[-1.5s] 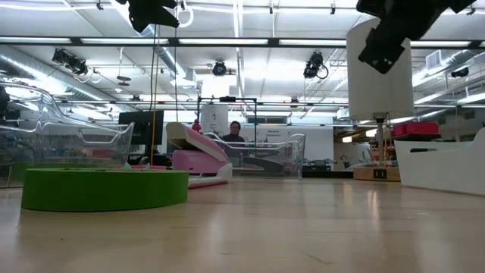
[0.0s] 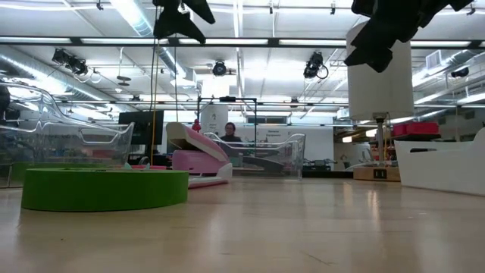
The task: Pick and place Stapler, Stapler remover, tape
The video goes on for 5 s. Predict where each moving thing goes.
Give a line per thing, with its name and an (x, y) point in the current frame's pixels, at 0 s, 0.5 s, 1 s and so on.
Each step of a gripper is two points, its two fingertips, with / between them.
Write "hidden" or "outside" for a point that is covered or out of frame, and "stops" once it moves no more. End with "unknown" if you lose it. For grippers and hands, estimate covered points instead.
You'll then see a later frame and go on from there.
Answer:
pink and white stapler: (197, 158) (197, 158) (197, 158) (197, 158) (197, 158) (194, 157) (195, 143) (203, 122) (232, 80) (236, 80) (245, 85)
robot's left gripper: (204, 42)/(212, 24) (210, 73)/(219, 59) (211, 86)/(225, 72) (206, 110)/(229, 94) (200, 138)/(225, 125) (189, 157)/(213, 152) (194, 156)/(206, 152) (209, 114)/(218, 108) (233, 72)/(240, 66) (240, 72)/(244, 69) (243, 78)/(244, 76)
robot's right gripper: (352, 49)/(346, 64) (353, 45)/(347, 61) (354, 46)/(348, 61) (356, 48)/(349, 63) (358, 51)/(351, 65) stops

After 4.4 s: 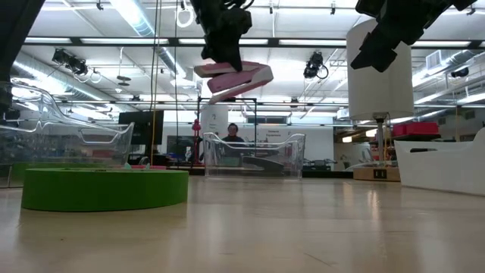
pink and white stapler: (234, 80) (245, 80) (246, 102) (245, 129) (245, 149) (244, 158) (242, 160) stops
robot's left gripper: (235, 74)/(239, 70) (243, 74)/(244, 73) (246, 97)/(245, 96) (244, 126)/(243, 127) (245, 139)/(244, 139) (243, 152)/(242, 153) (246, 151)/(243, 153) (246, 133)/(246, 134) (261, 91)/(263, 89) (262, 75)/(264, 71) (270, 37)/(270, 37)

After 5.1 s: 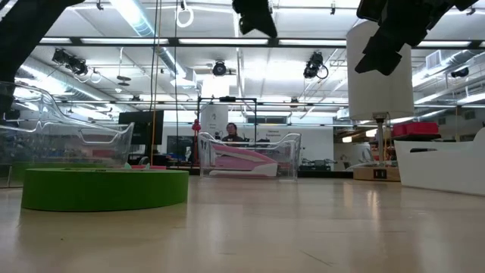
robot's left gripper: (273, 33)/(273, 32) (296, 7)/(296, 7) outside outside outside outside outside outside outside outside outside
robot's right gripper: (364, 57)/(357, 72) (364, 57)/(357, 72) (372, 53)/(363, 69) (372, 54)/(363, 70) (371, 52)/(362, 69) (366, 51)/(358, 67) (365, 50)/(357, 66) (368, 51)/(360, 67) (453, 28)/(422, 53) outside outside

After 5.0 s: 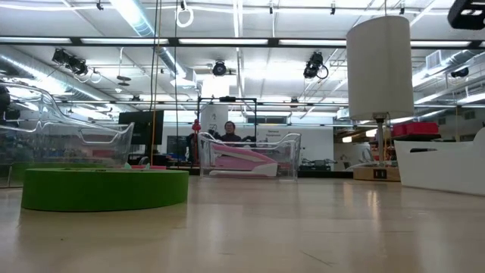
robot's right gripper: outside outside outside outside outside outside outside outside outside outside (466, 79)/(465, 80)

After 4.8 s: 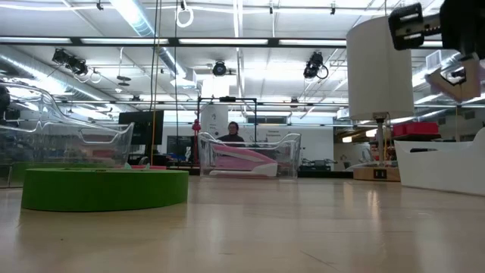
pale pink staple remover: (457, 81) (447, 108) (450, 126) hidden hidden hidden hidden hidden hidden hidden hidden
robot's right gripper: (474, 61)/(474, 61) (449, 102)/(448, 102) (441, 117)/(441, 117) (444, 120)/(441, 120) (422, 118)/(413, 116) (368, 82)/(359, 87) outside/(317, 19) (327, 7)/(321, 30) (325, 18)/(320, 40) stops

